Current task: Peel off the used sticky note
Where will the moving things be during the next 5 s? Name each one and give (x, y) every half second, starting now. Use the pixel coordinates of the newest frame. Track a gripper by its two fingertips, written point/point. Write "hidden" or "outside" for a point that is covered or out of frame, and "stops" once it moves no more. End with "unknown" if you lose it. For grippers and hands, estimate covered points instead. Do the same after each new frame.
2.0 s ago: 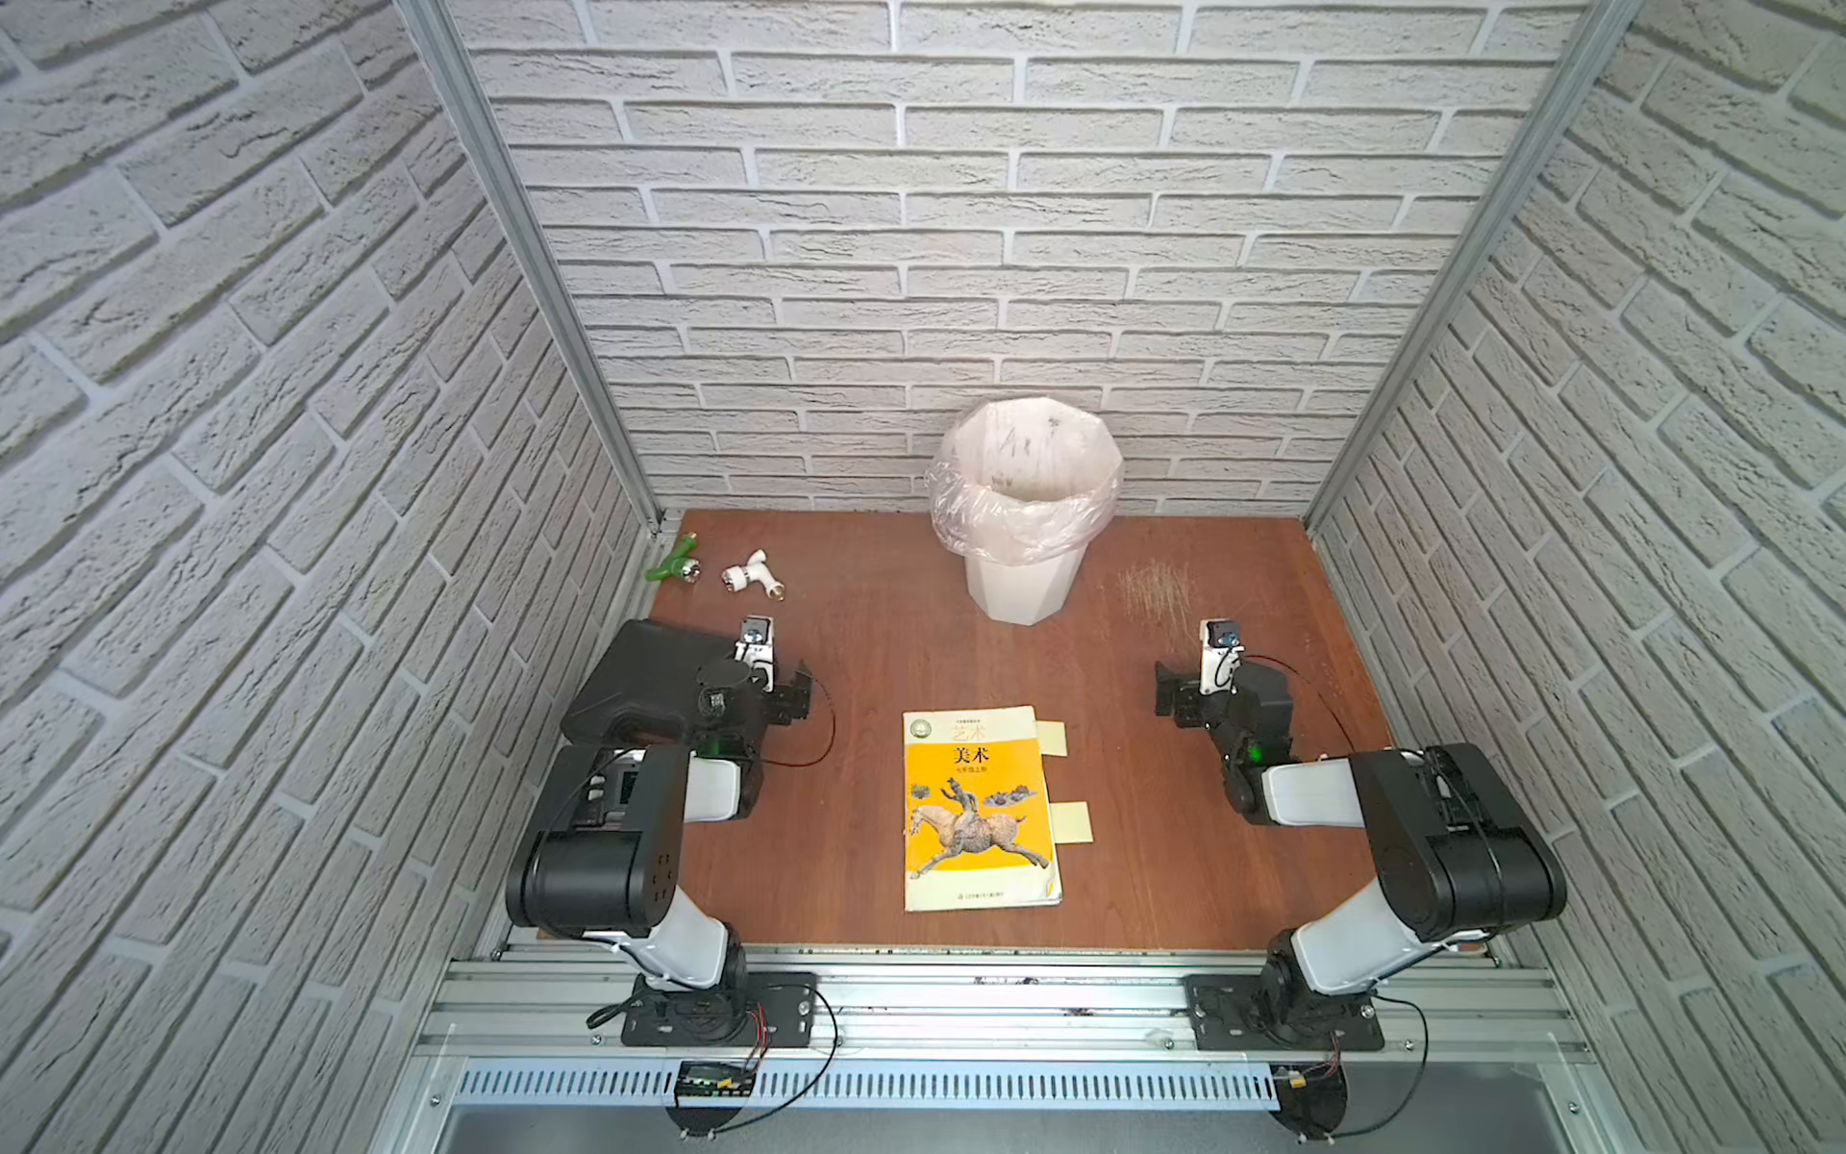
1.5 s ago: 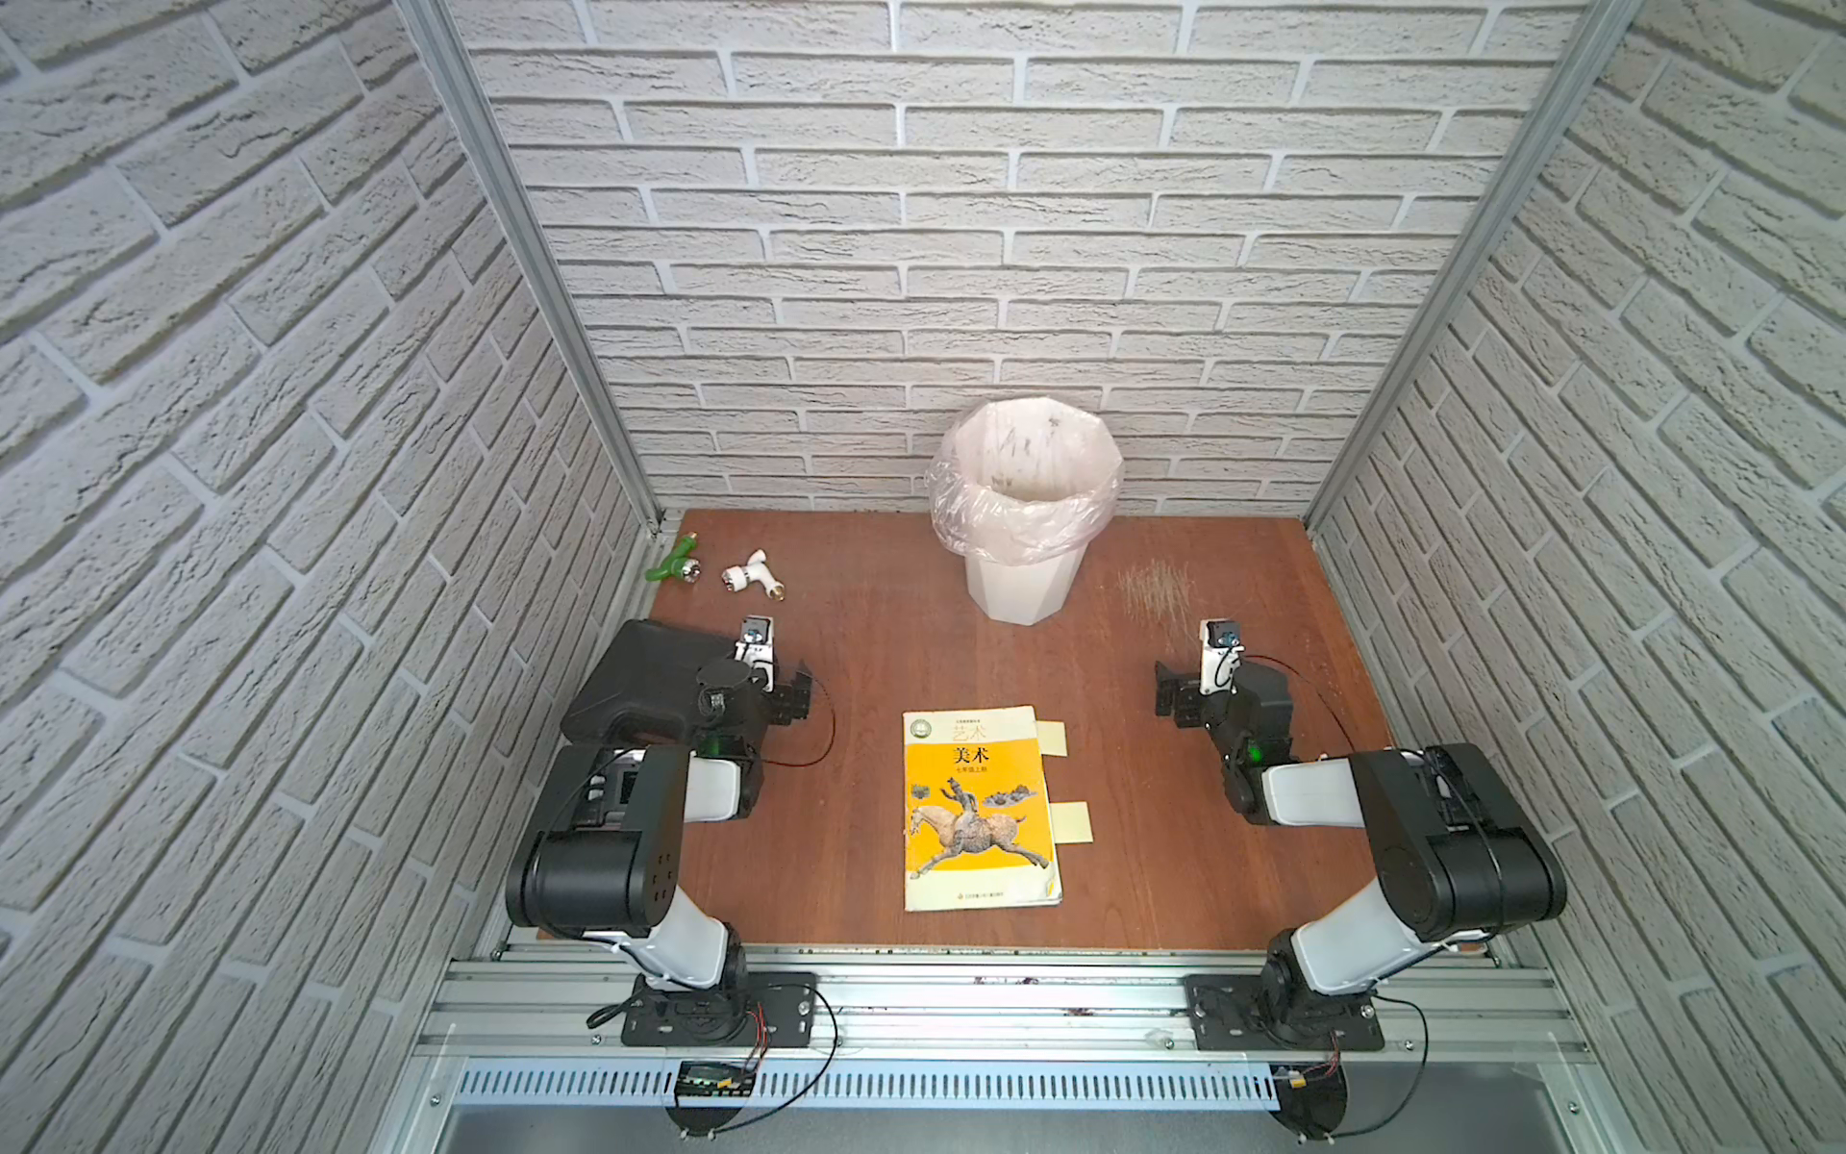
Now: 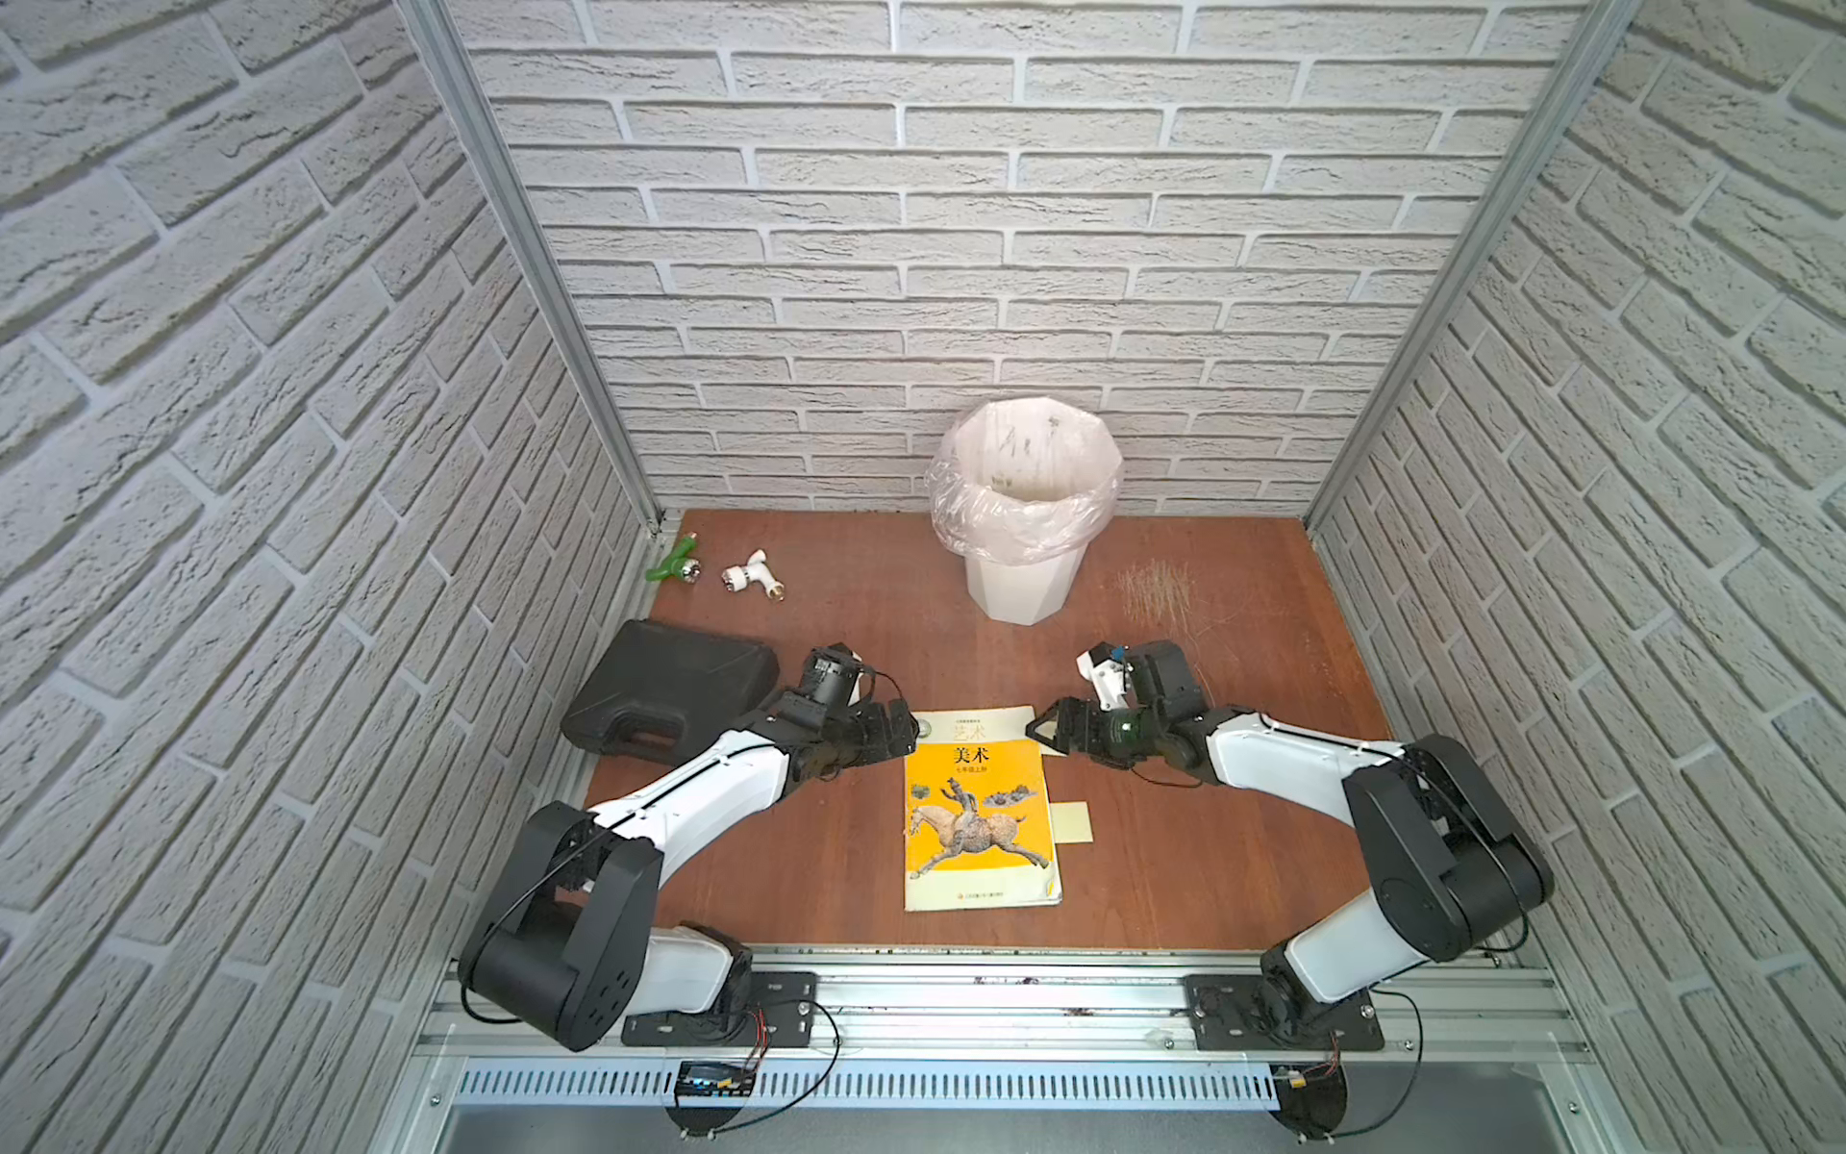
robot's left gripper: (853, 745)/(918, 727) (865, 766)/(927, 746) (877, 754)/(934, 735) (897, 745)/(938, 729) (906, 742)/(944, 727) (910, 740)/(947, 726) (912, 738)/(949, 724) (915, 736)/(951, 723) (890, 744)/(937, 725) (839, 728)/(900, 709) (780, 718)/(852, 702)
robot's right gripper: (1029, 730)/(1068, 743) (1003, 728)/(1040, 740) (996, 727)/(1032, 739) (986, 713)/(1015, 729) (985, 718)/(1016, 733) (1004, 736)/(1047, 747) (1002, 737)/(1045, 749) (996, 733)/(1037, 747) (984, 722)/(1020, 737) (953, 730)/(985, 745) (887, 728)/(920, 741)

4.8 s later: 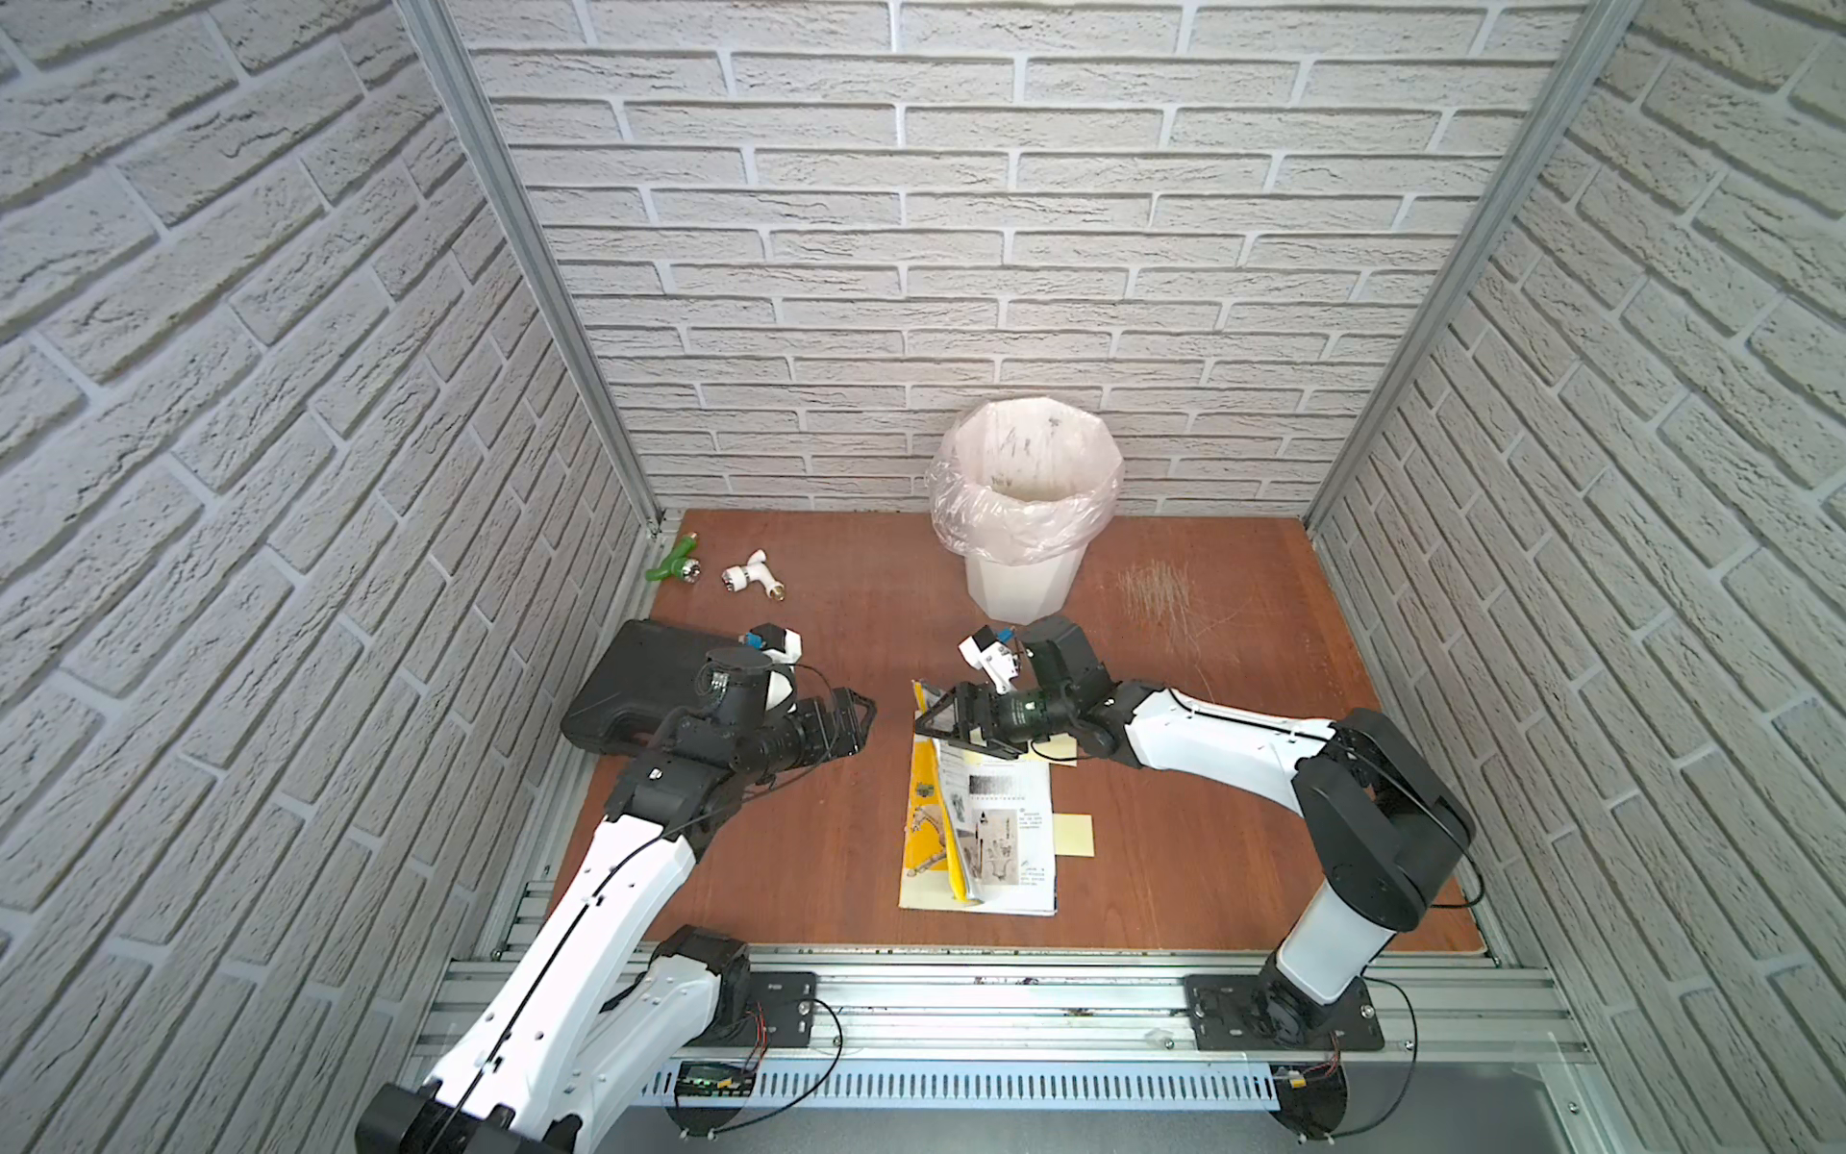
yellow art textbook: (978, 808) (955, 811) (926, 811) stops
robot's left gripper: (807, 722)/(874, 705) (772, 729)/(844, 714) (843, 742)/(910, 740) (889, 746)/(946, 747) (929, 756)/(976, 756) (990, 744)/(1025, 745) (1002, 757)/(1028, 759) stops
robot's right gripper: (915, 729)/(947, 742) (855, 726)/(888, 742) (820, 702)/(847, 723) (866, 658)/(894, 677) (995, 680)/(1029, 698) (1053, 728)/(1091, 745) (1064, 756)/(1099, 774) (1051, 745)/(1075, 762) (1053, 748)/(1068, 761) (1057, 747)/(1059, 749) (1056, 735)/(1058, 737)

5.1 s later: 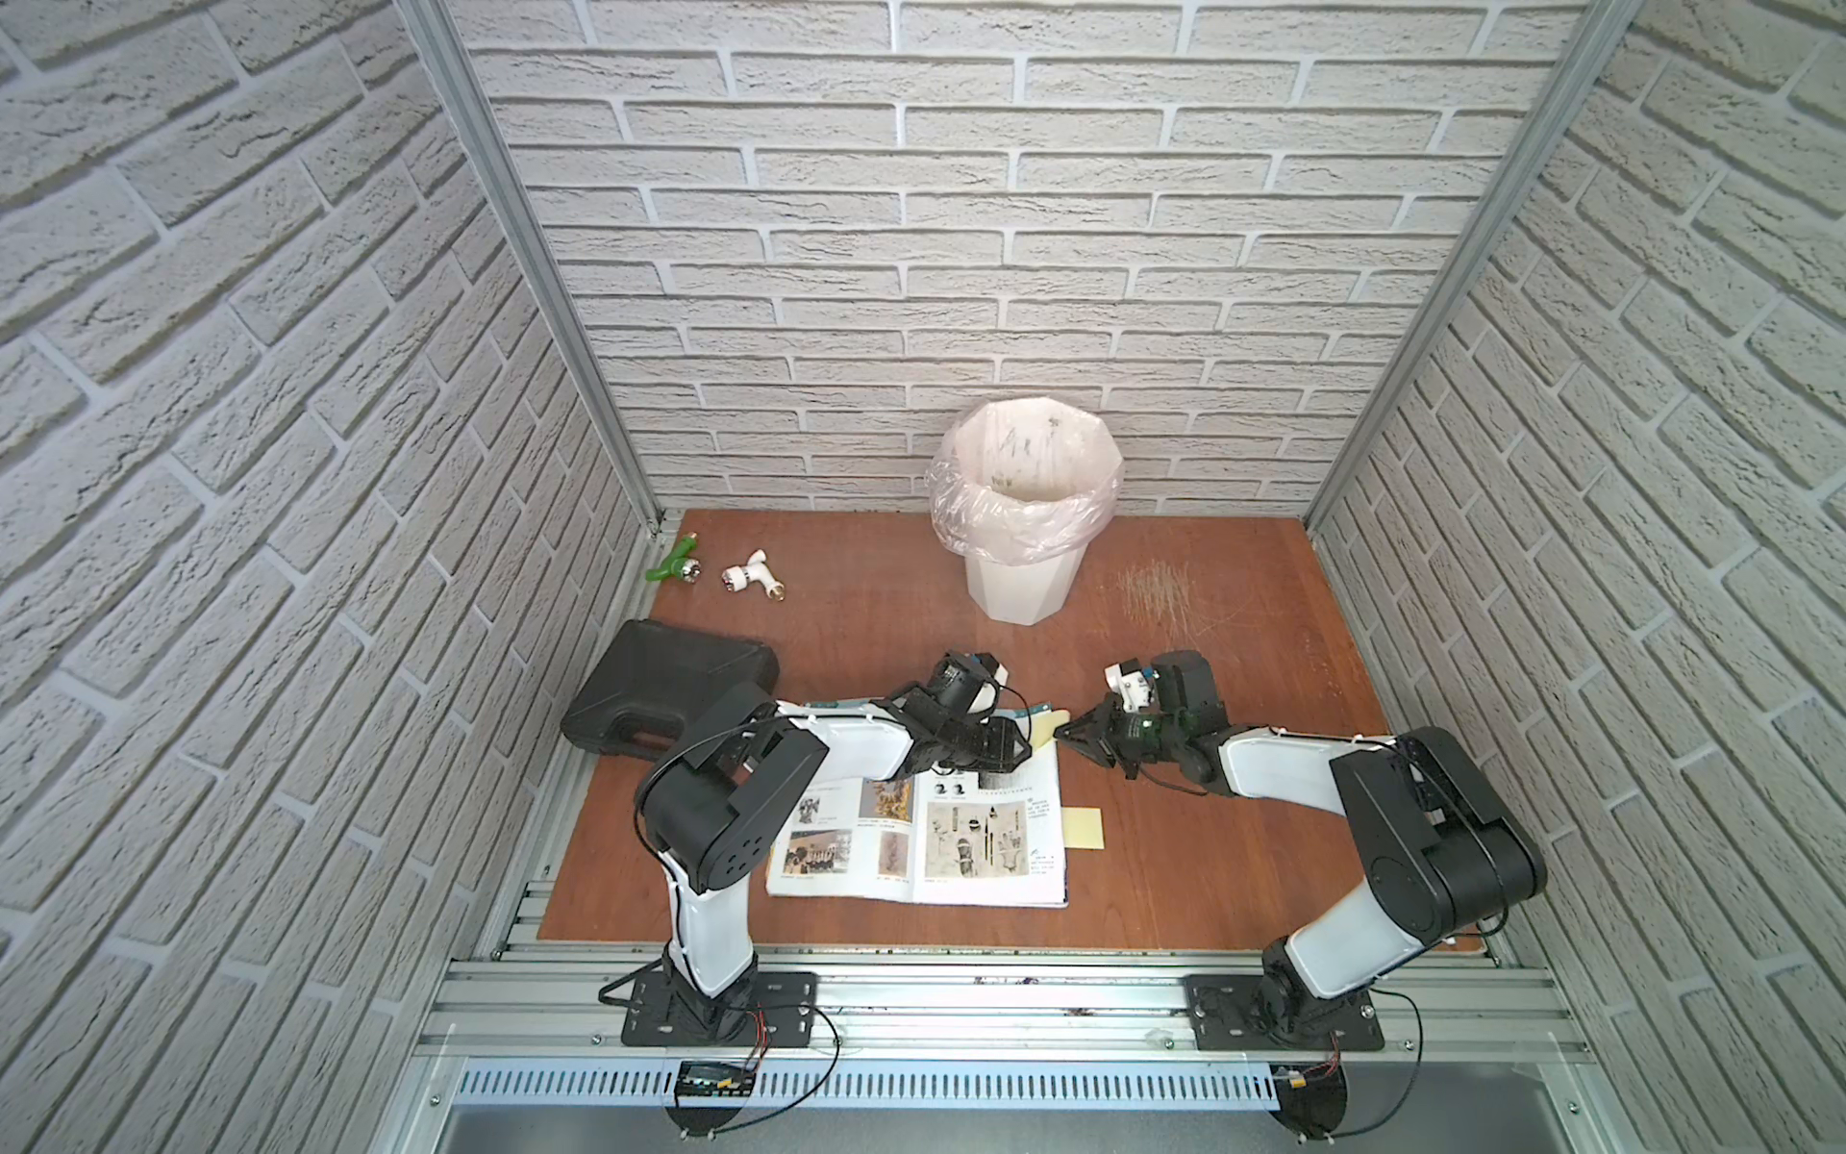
yellow sticky note: (1047, 727) (1047, 721) (1049, 718) (1050, 713) (1063, 689) (1083, 646) (1098, 576) (1052, 514) (1024, 476) hidden hidden
robot's left gripper: (1009, 754)/(1027, 754) (1010, 754)/(1026, 754) (1012, 751)/(1026, 752) (1014, 749)/(1027, 750) (1015, 748)/(1028, 749) (1016, 749)/(1032, 751) (1008, 755)/(1038, 758) (986, 752)/(1027, 758) (944, 761)/(988, 767) (920, 774)/(962, 776) (910, 786)/(949, 786)
robot's right gripper: (1056, 733)/(1057, 735) (1055, 726)/(1056, 728) (1058, 723)/(1059, 725) (1059, 710)/(1059, 712) (1069, 693)/(1069, 695) (1095, 672)/(1096, 673) (1115, 579)/(1116, 580) (1062, 474)/(1064, 475) (1041, 447)/(1071, 458) (1068, 483)/(1101, 494) (1053, 644)/(1081, 656)

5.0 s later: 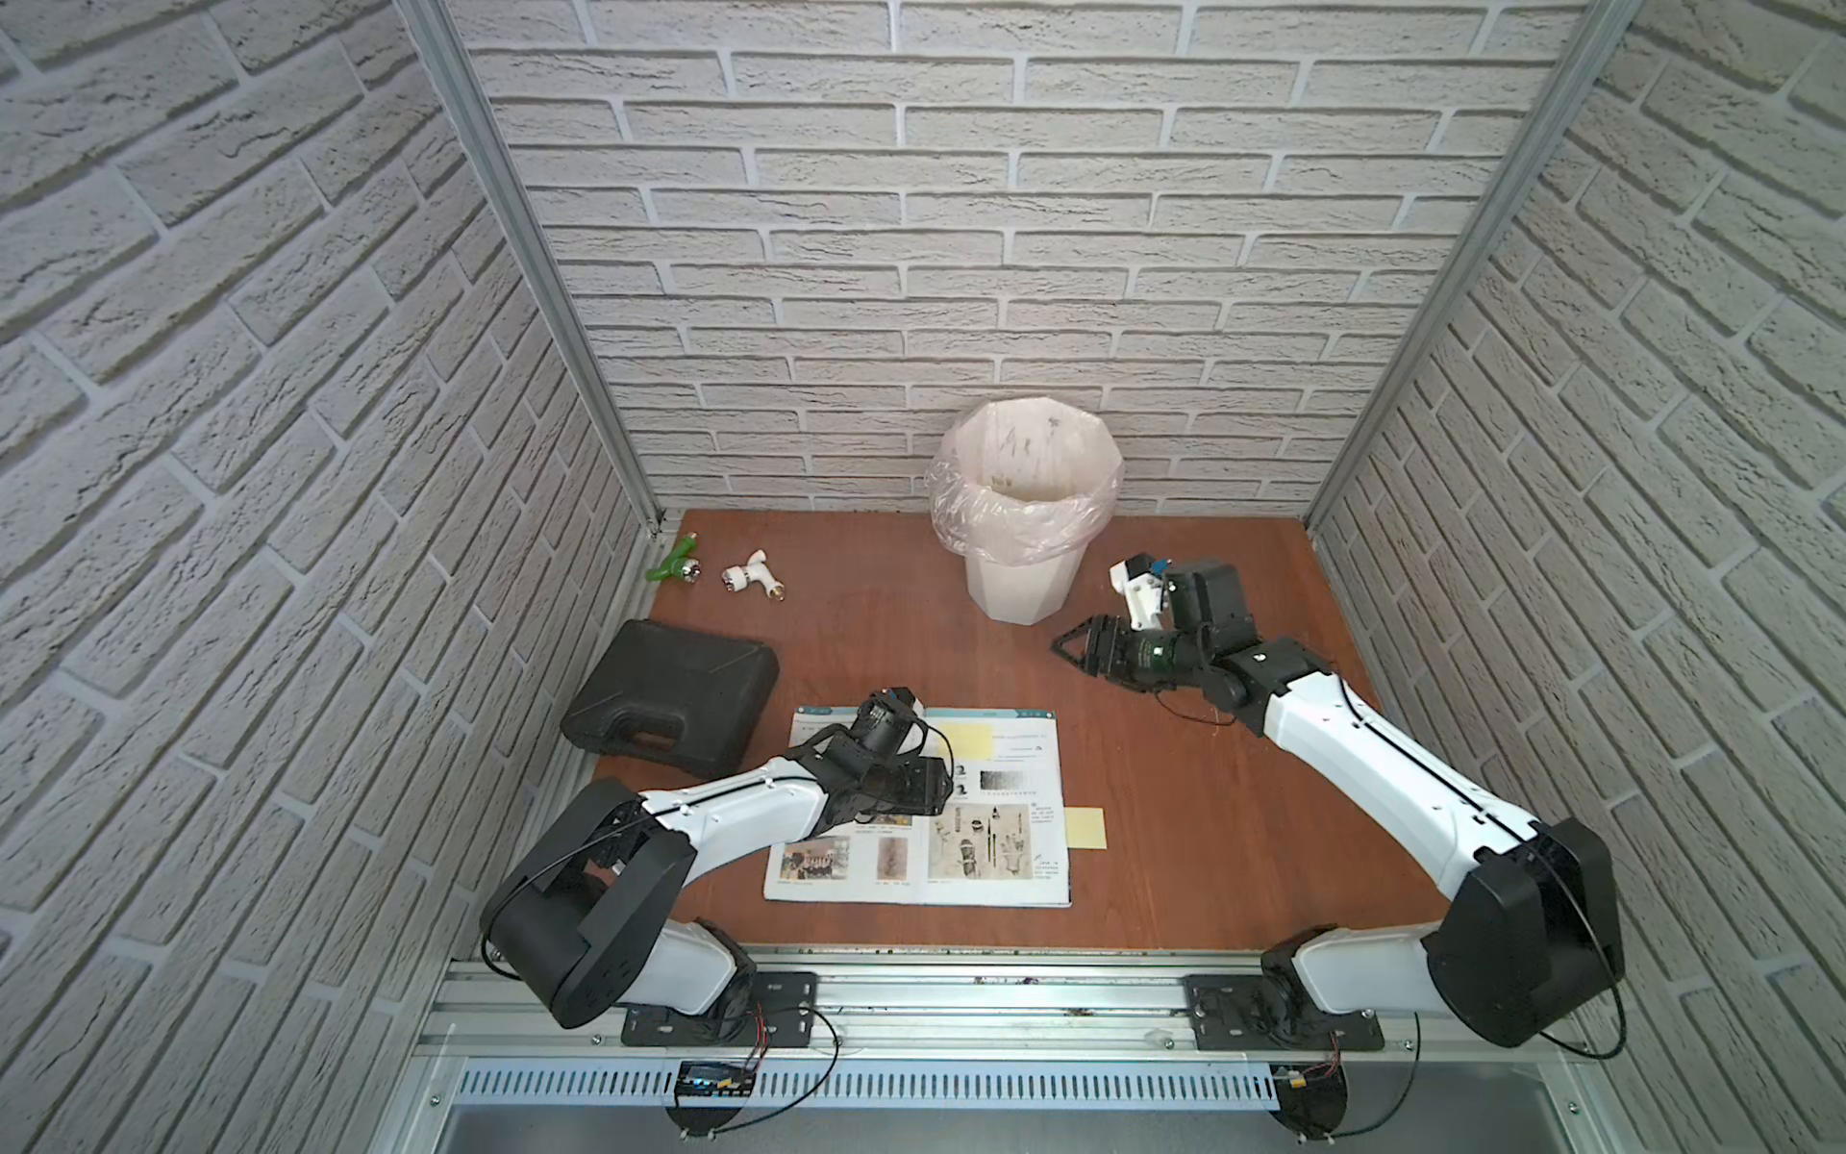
robot's right gripper: (1053, 644)/(1081, 655) (976, 726)/(1005, 735) (974, 743)/(1003, 752) (963, 731)/(989, 743) (956, 726)/(978, 736) (954, 731)/(982, 736) (977, 737)/(1011, 738) (963, 736)/(1000, 739) (970, 733)/(1012, 734) (976, 735)/(1021, 734) (957, 713)/(998, 720)

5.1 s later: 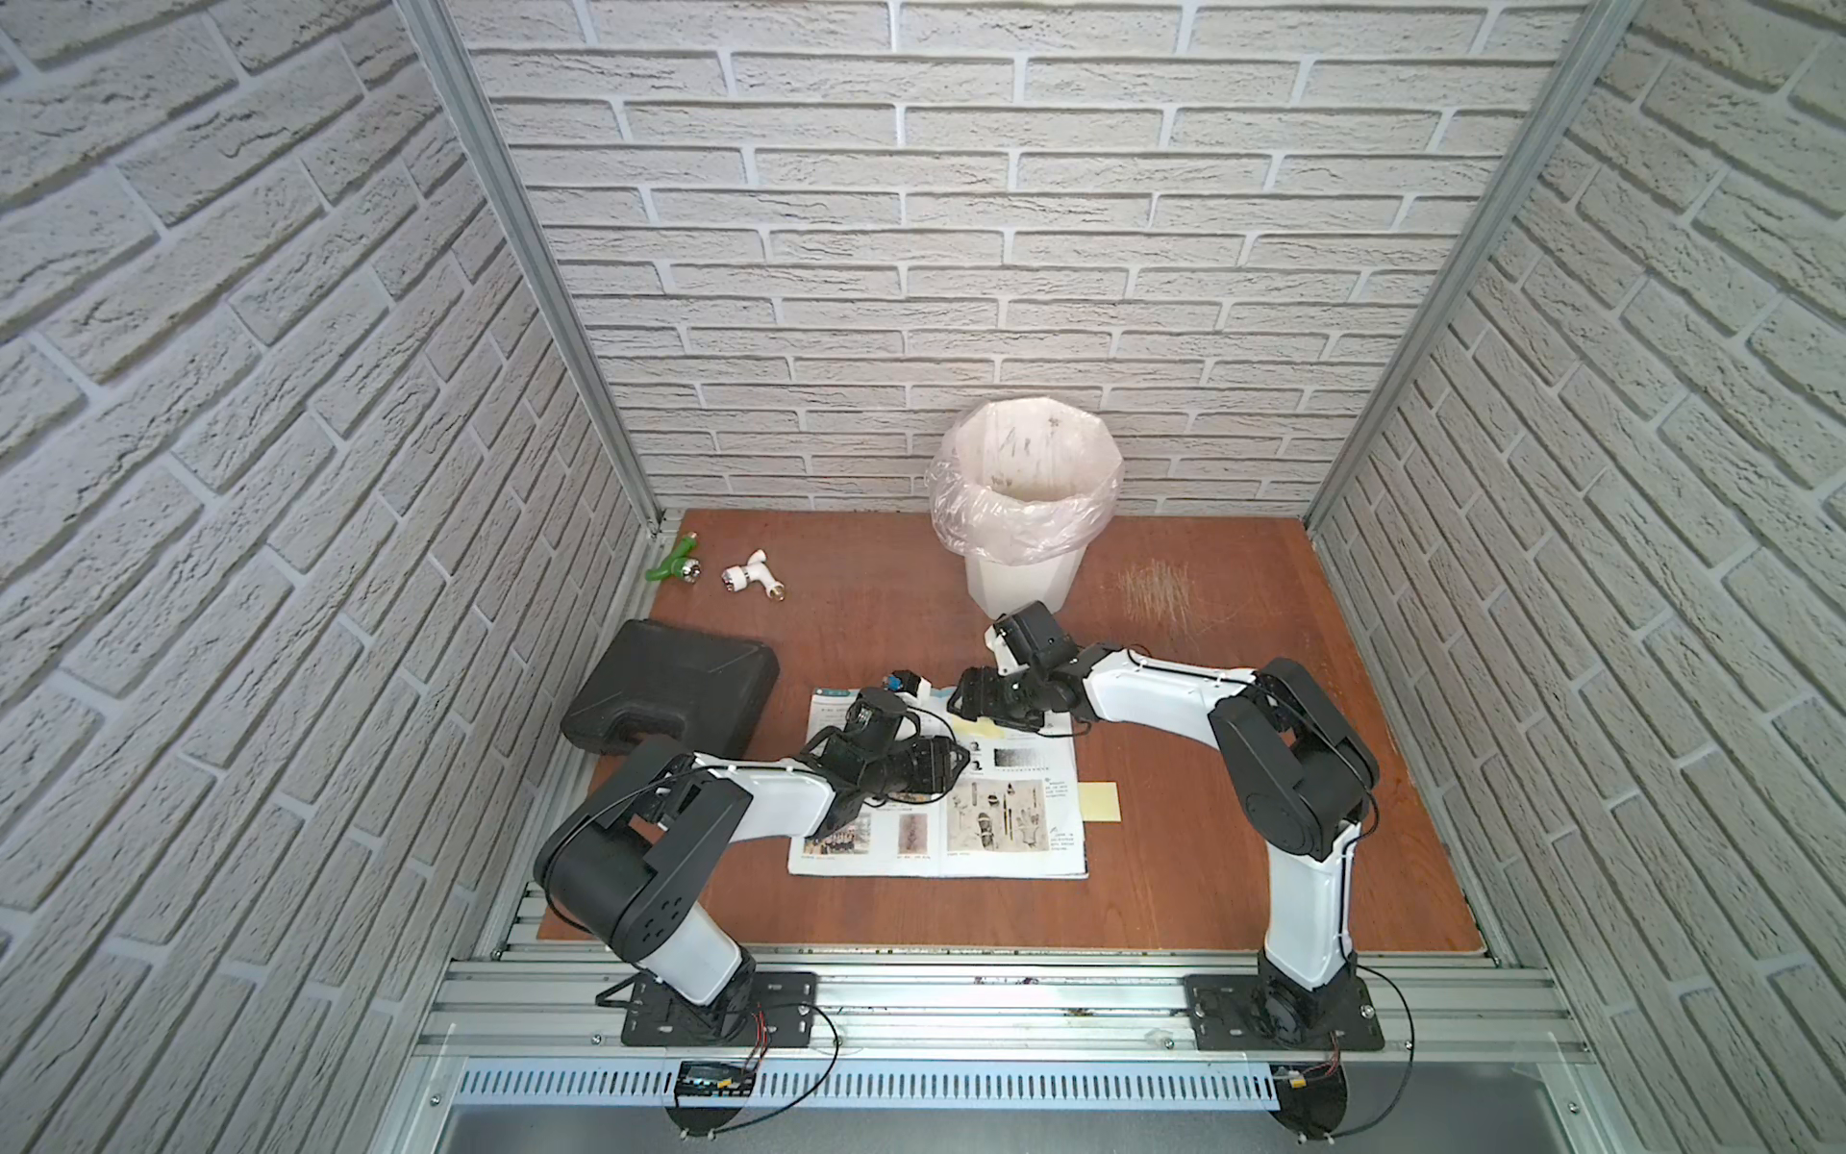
yellow sticky note: (981, 718) (981, 718) (982, 718) (983, 718) hidden hidden hidden hidden hidden (992, 672) (1001, 554)
yellow sticky note: (1096, 802) (1099, 799) (1099, 802) (1099, 804) (1099, 801) (1101, 797) (1099, 809) (1093, 836) (1085, 871) stops
robot's right gripper: (949, 709)/(989, 718) (943, 708)/(982, 715) (978, 733)/(1025, 725) (972, 734)/(1018, 724) (963, 728)/(1008, 722) (965, 726)/(990, 723) (971, 731)/(973, 731) (973, 728)/(974, 728) (979, 729)/(981, 729) (992, 688)/(994, 688) (1004, 574)/(1006, 574)

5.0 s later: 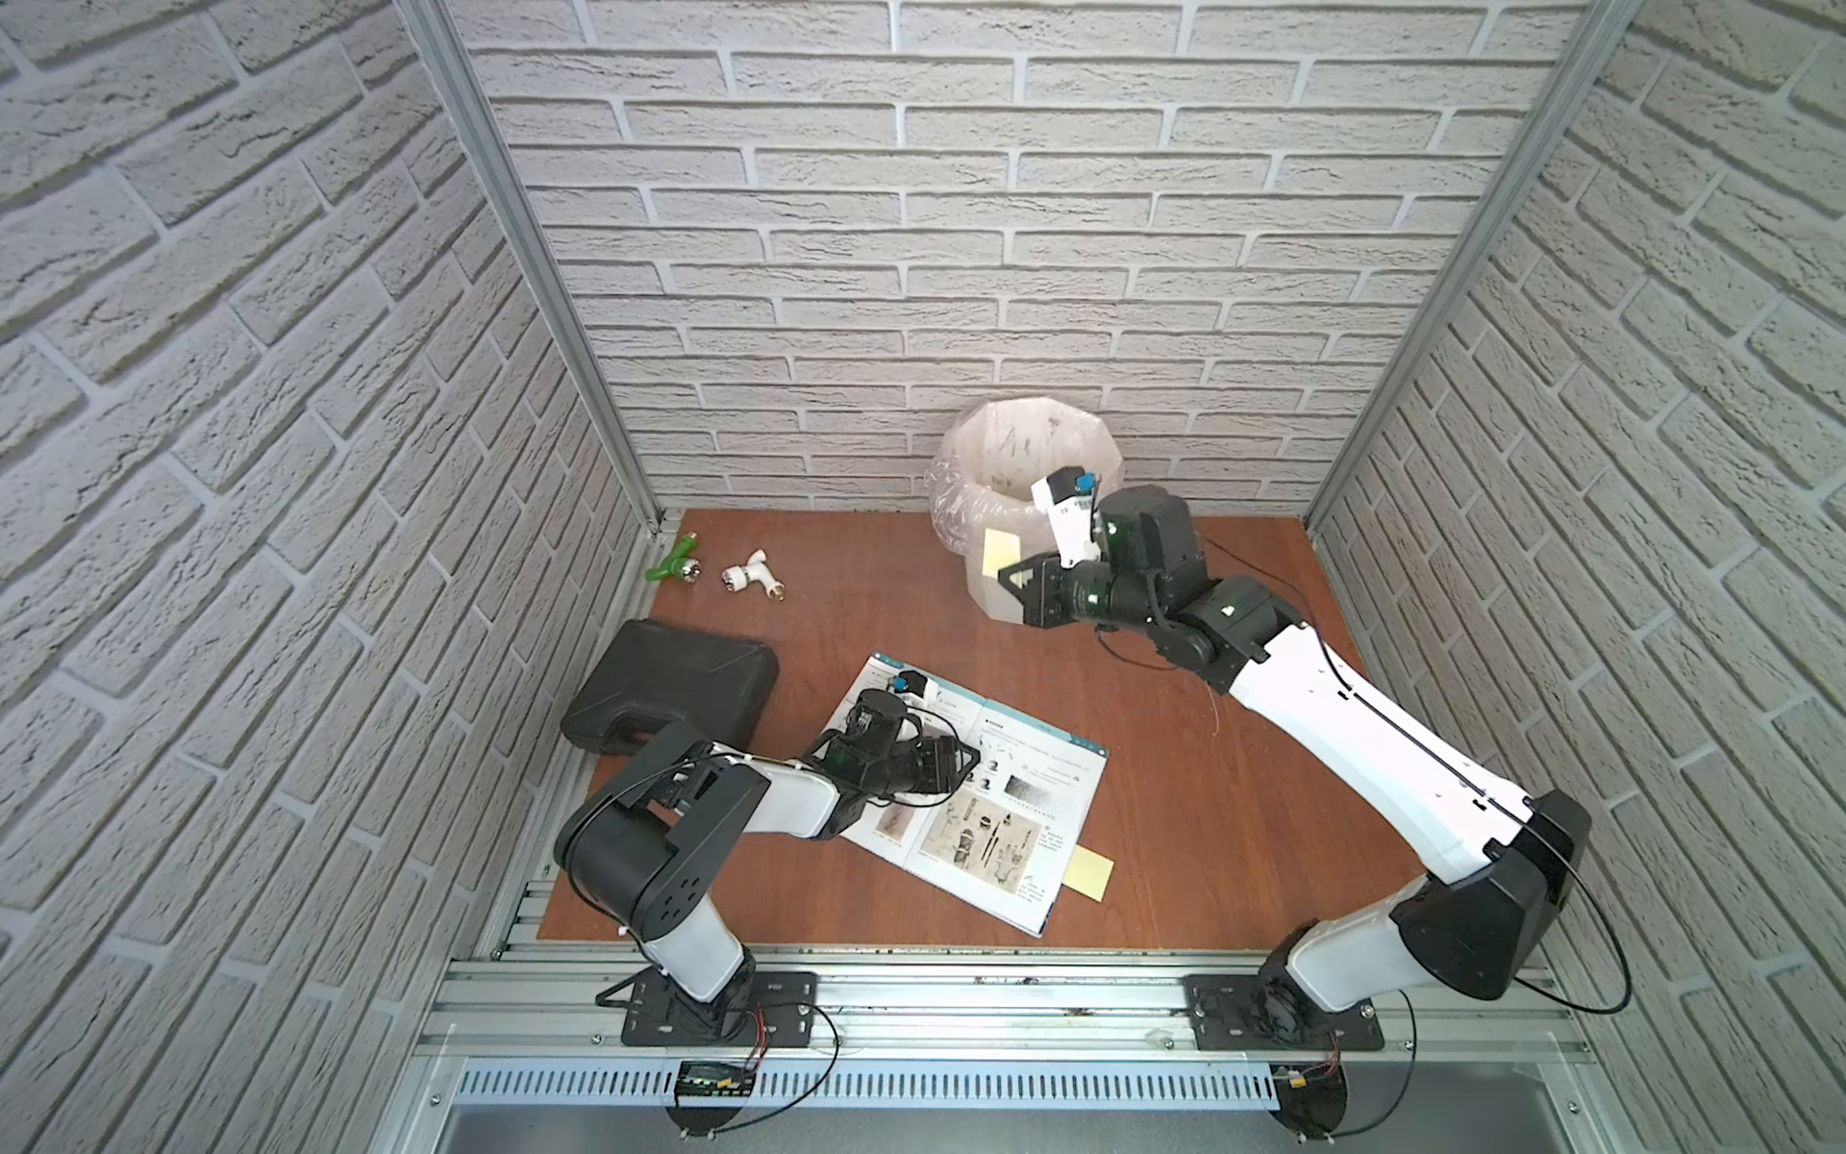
yellow art textbook: (963, 788) (963, 788) (963, 788) (963, 788) (979, 801) (996, 816) (1011, 824) (1016, 804) (1005, 790) (984, 779) (978, 782)
yellow sticky note: (1001, 554) (1027, 450) hidden hidden hidden hidden hidden hidden hidden hidden hidden
yellow sticky note: (1085, 871) (1085, 871) (1085, 871) (1085, 871) (1105, 890) (1126, 912) (1140, 926) (1131, 912) (1118, 895) (1102, 877) (1099, 877)
robot's left gripper: (948, 760)/(975, 760) (948, 760)/(975, 760) (949, 760)/(976, 759) (951, 759)/(984, 759) (979, 773)/(1014, 776) (990, 778)/(1027, 784) (1009, 800)/(1048, 812) (1013, 785)/(1047, 790) (989, 745)/(1017, 740) (972, 747)/(1009, 739) (968, 749)/(1006, 741)
robot's right gripper: (1004, 574)/(1006, 574) (1024, 467)/(1027, 467) (1002, 473)/(1043, 475) (1022, 455)/(1069, 458) (1071, 560)/(1118, 563) (1101, 698)/(1141, 708) (1125, 813)/(1169, 830) (1140, 853)/(1188, 872) (1132, 870)/(1176, 888) (1098, 845)/(1132, 868) (1060, 837)/(1092, 860)

